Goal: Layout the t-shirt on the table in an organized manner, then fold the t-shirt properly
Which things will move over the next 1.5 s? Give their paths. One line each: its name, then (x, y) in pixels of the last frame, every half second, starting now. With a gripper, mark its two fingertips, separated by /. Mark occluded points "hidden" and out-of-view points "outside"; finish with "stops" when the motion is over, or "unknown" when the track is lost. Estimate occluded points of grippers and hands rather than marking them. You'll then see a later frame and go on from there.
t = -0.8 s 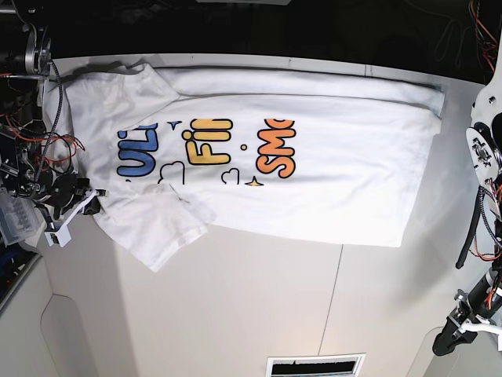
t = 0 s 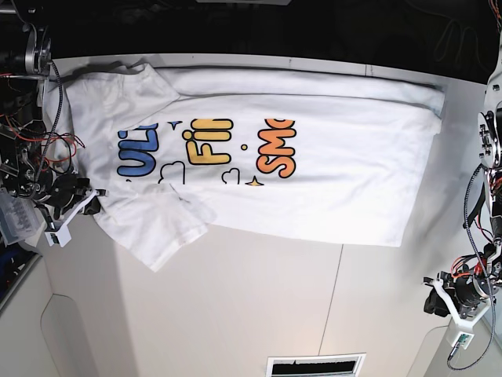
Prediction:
robot's left gripper: (437, 319)/(425, 315) (480, 341)/(468, 337) (452, 354)/(439, 352) outside

